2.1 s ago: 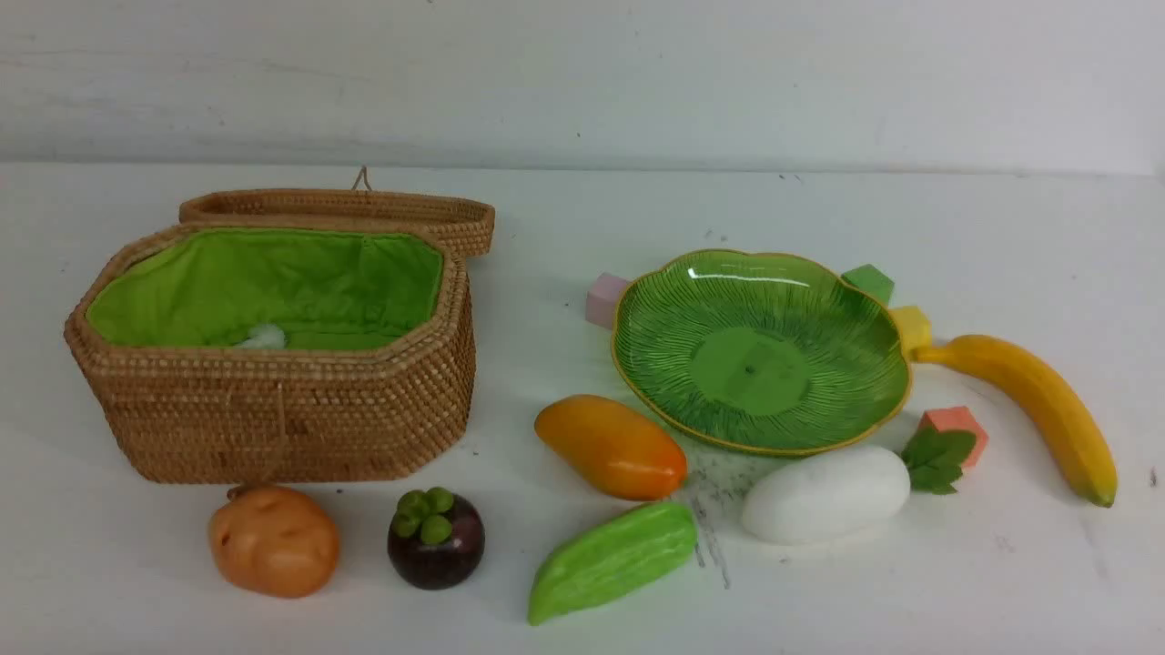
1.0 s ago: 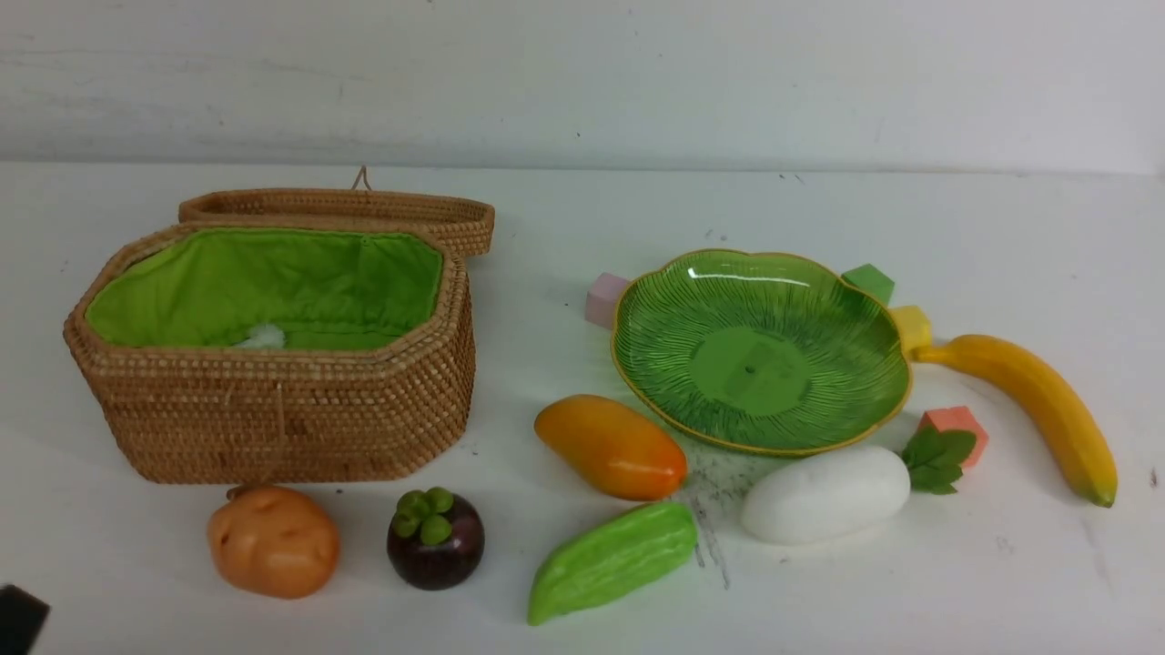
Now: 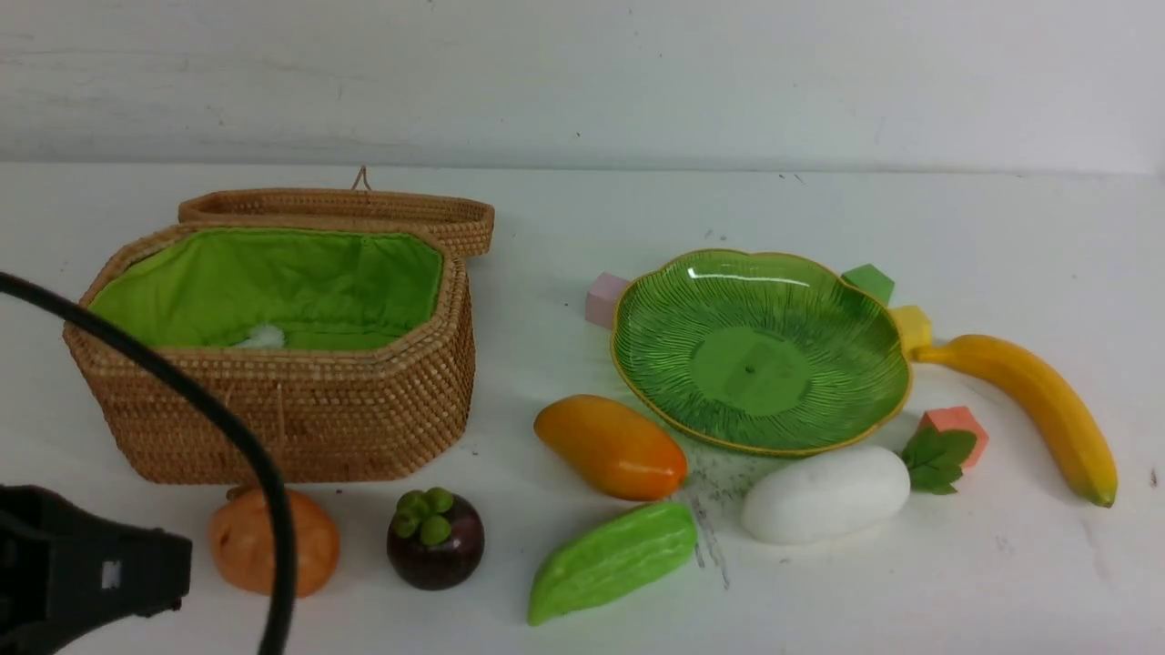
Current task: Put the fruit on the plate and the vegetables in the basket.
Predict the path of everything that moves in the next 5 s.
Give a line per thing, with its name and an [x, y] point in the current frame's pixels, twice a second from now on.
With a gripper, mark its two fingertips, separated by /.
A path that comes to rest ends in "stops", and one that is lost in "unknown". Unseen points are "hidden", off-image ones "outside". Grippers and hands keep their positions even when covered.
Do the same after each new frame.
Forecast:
orange-brown potato: [273, 540] [273, 540] [273, 540] [276, 539] [281, 537] [295, 541] [323, 579] [311, 545] [266, 245] [234, 286] [269, 369]
robot's left gripper: [174, 570]/[174, 570] [208, 653]/[208, 653] outside [218, 558]/[220, 574] [277, 470]/[259, 570] [294, 506]/[269, 593] [316, 560]/[306, 652] [295, 594]/outside [216, 206]/[284, 288] [176, 183]/[261, 263] [320, 280]/[360, 296]

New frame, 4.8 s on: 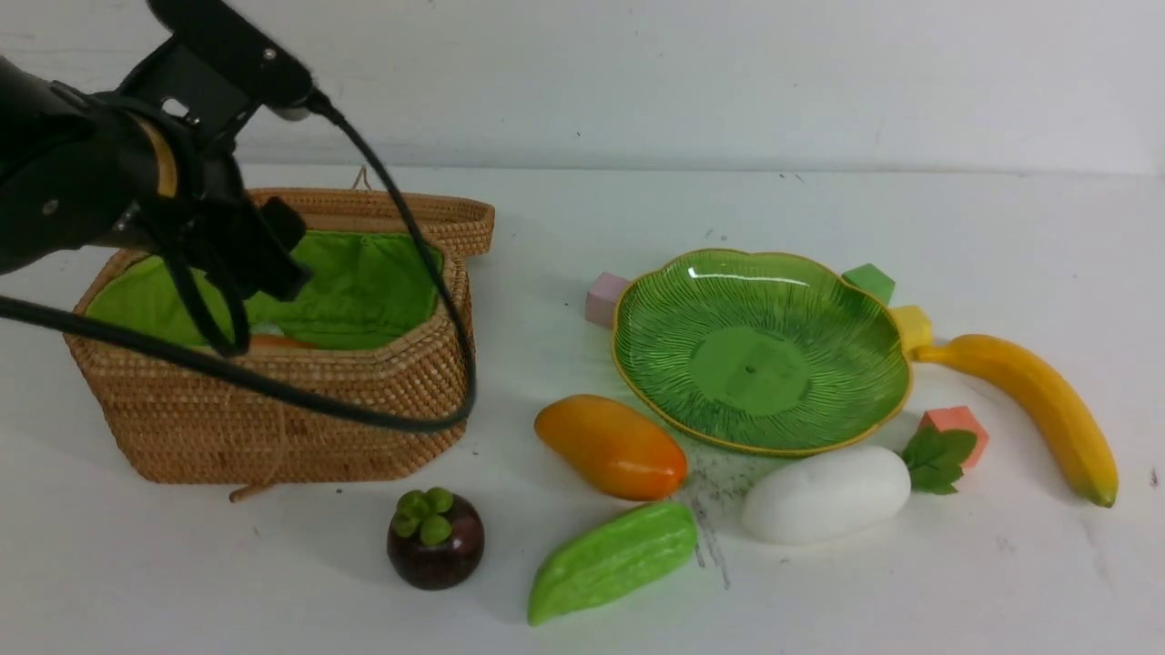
purple mangosteen: [435, 539] [435, 539] [435, 539] [476, 512] [516, 503] [539, 504] [543, 503] [536, 504] [533, 495] [635, 403] [771, 325]
robot's left gripper: [202, 182]/[284, 243] [409, 529]/[413, 531] [397, 469]/[495, 513] [407, 528]/[486, 574] [402, 550]/[466, 586] [435, 466]/[511, 499] [491, 461]/[572, 494] [518, 478]/[592, 512] [519, 479]/[588, 511] [542, 337]/[625, 361] [719, 296]/[794, 322]

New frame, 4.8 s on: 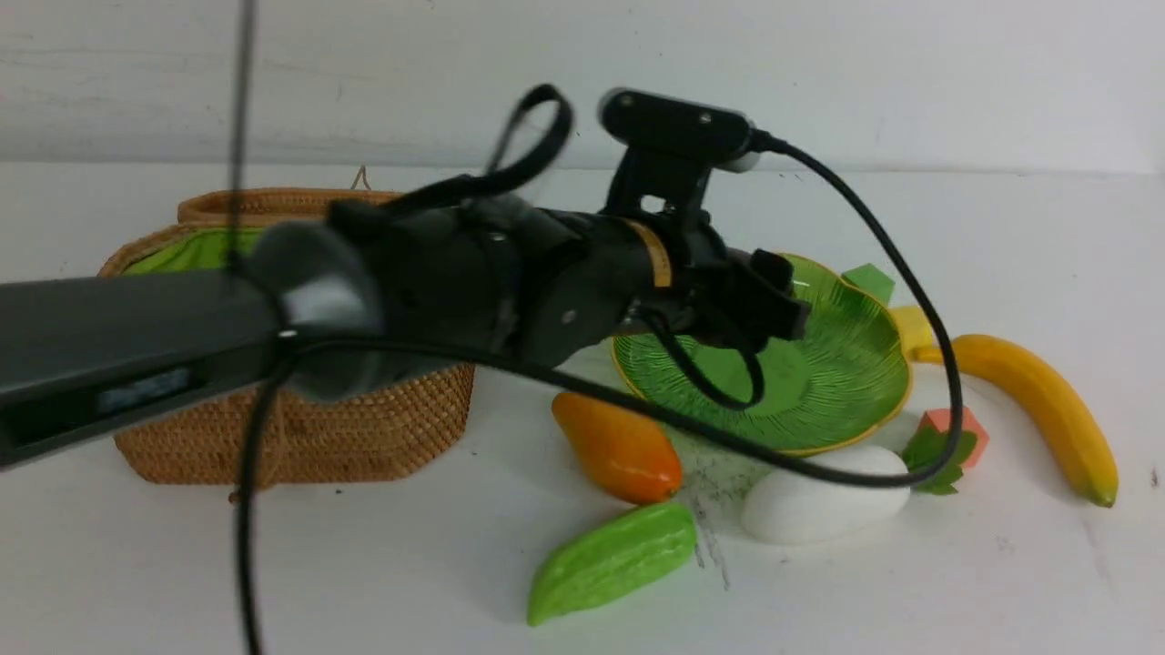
purple mangosteen: [750, 306] [811, 363] [786, 317] [749, 307] stops
green bitter gourd: [613, 560] [613, 560] [613, 560] [613, 560] [597, 573] [539, 545] [376, 397] [254, 292] [246, 302] hidden hidden
robot's left gripper: [702, 268]/[783, 294] [712, 301]/[800, 333] [610, 355]/[612, 356] [597, 518]/[652, 565] [564, 571]/[605, 621] [522, 517]/[563, 577] [215, 180]/[266, 237] [167, 181]/[243, 256] [570, 462]/[570, 463] [612, 395]/[612, 466] [597, 393]/[592, 474]

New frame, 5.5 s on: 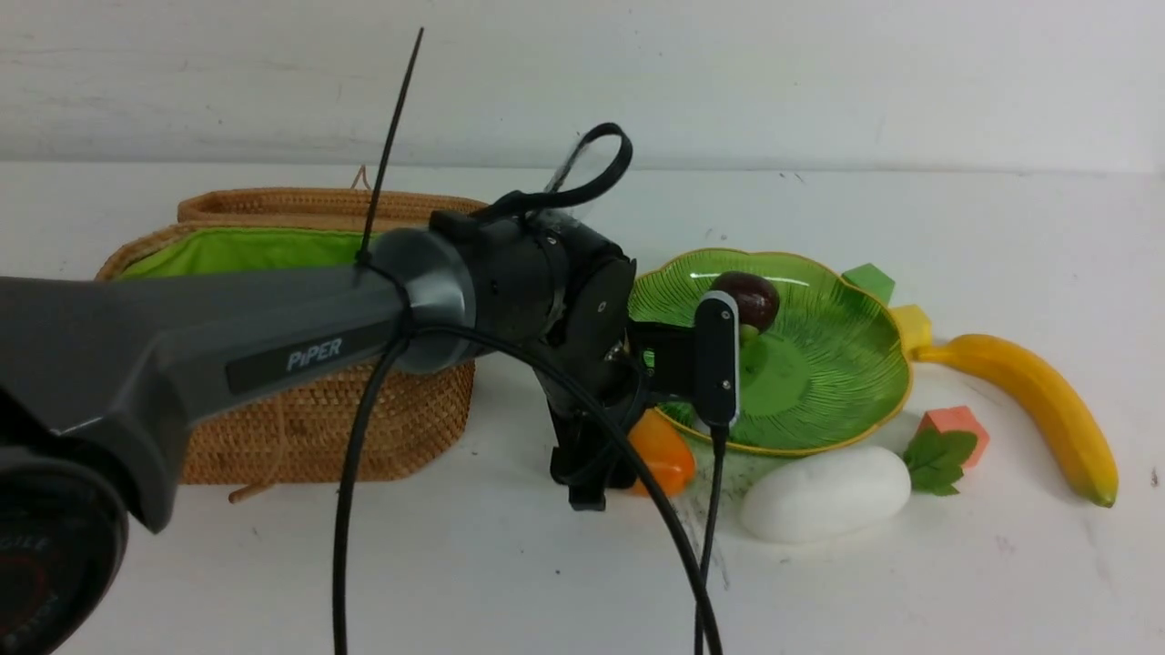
orange mango: [635, 442] [650, 458] [659, 460] [656, 459] [651, 462] [651, 468] [663, 461] [663, 458] [666, 459] stops
robot's left gripper: [618, 403]/[615, 481] [596, 478]/[593, 556] [629, 404]/[629, 488] [656, 412]/[656, 493] [655, 424]/[654, 504] [631, 448]/[629, 528] [592, 474]/[595, 556] [595, 386]/[597, 466] [613, 406]/[608, 483] [625, 421]/[624, 498] [626, 443]/[628, 504]

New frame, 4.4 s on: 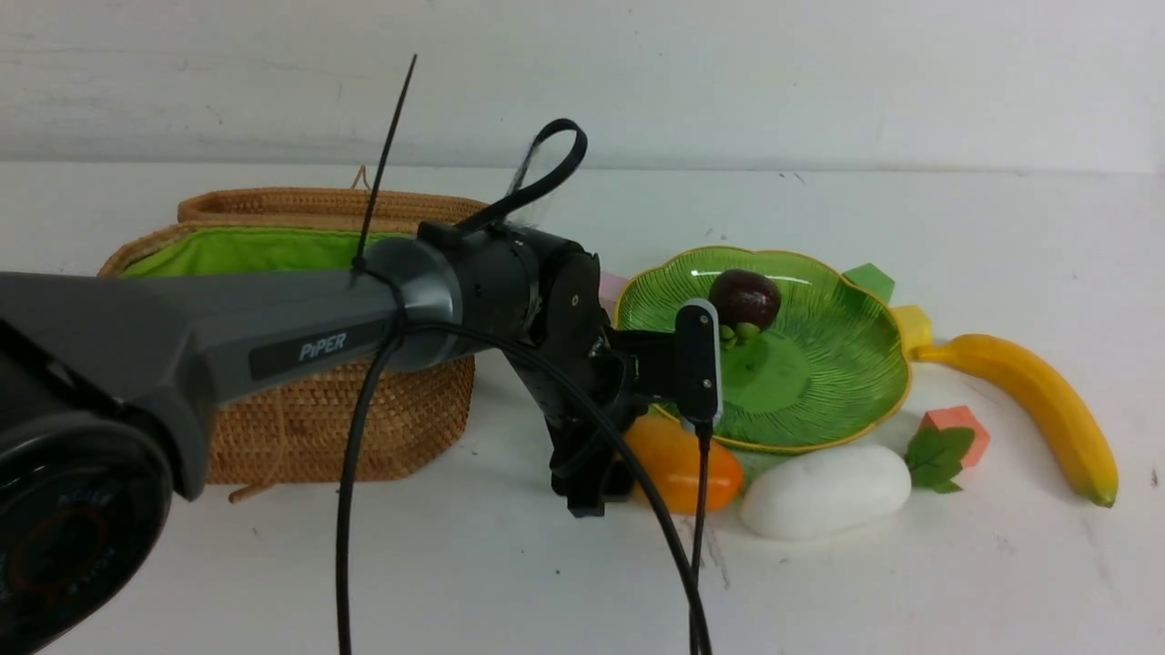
orange mango: [672, 462] [673, 458] [674, 454] [675, 449] [722, 402] [768, 354] [796, 346] [813, 364] stops
robot's left gripper: [623, 419]/[622, 496] [626, 437]/[626, 499] [614, 471]/[613, 532] [604, 431]/[611, 494] [722, 286]/[765, 331] [721, 279]/[778, 342] [589, 136]/[589, 136] [254, 435]/[254, 435] [48, 619]/[48, 619] stops
robot's right gripper: outside outside outside outside outside outside outside [926, 487]/[952, 462] [860, 511]/[863, 435] [849, 521]/[845, 439] [844, 523]/[831, 442]

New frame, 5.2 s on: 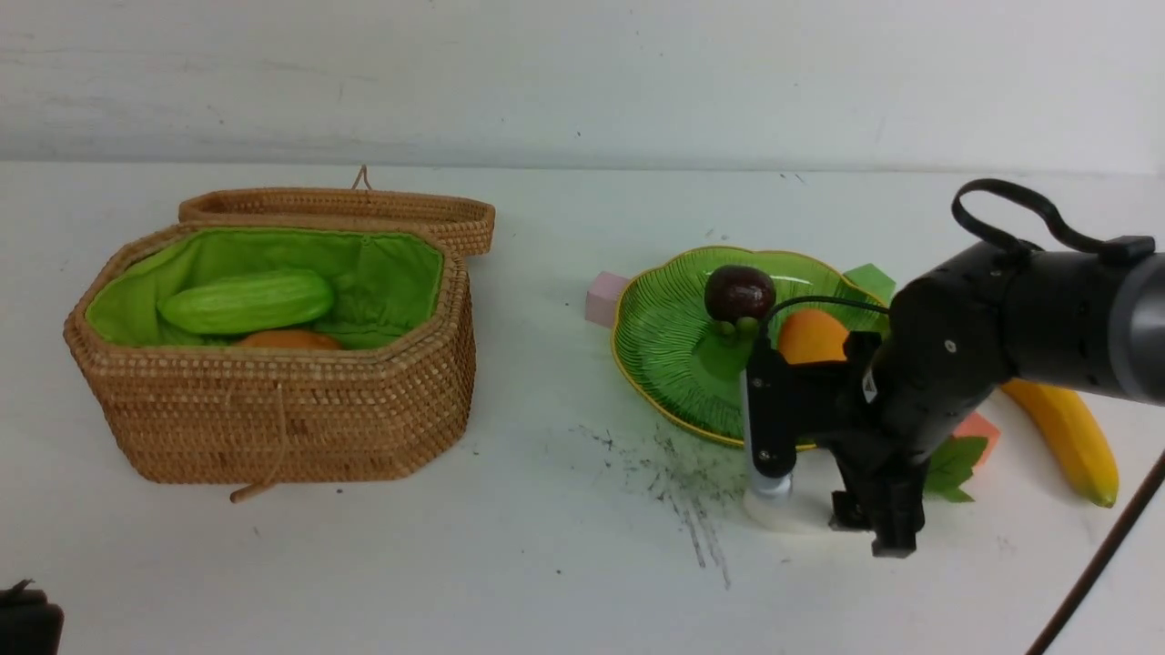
white radish with green leaves: [852, 484] [861, 528] [870, 561] [583, 303] [360, 215] [328, 306] [321, 308] stops
yellow banana: [1038, 400] [1038, 400] [1038, 400] [1038, 400] [1038, 400] [1038, 400] [1038, 400] [1038, 400] [1038, 400] [1039, 391] [955, 259]
robot's left gripper: [44, 624]/[44, 624] [43, 627]/[43, 627] [44, 622]/[45, 622] [3, 489]/[5, 490] outside outside [50, 514]/[53, 517] [112, 598]/[116, 605] [111, 595]/[116, 605] [123, 579]/[130, 589] [120, 518]/[128, 527]
robot's right gripper: [841, 522]/[828, 442] [856, 570]/[842, 494] [831, 619]/[825, 552] [609, 389]/[646, 329] [232, 147]/[289, 87] [217, 215]/[279, 143] [574, 200]/[574, 200] [1054, 259]/[1060, 258] [1039, 394]/[1114, 400] [1032, 426]/[1073, 430] [1046, 307]/[1092, 313]

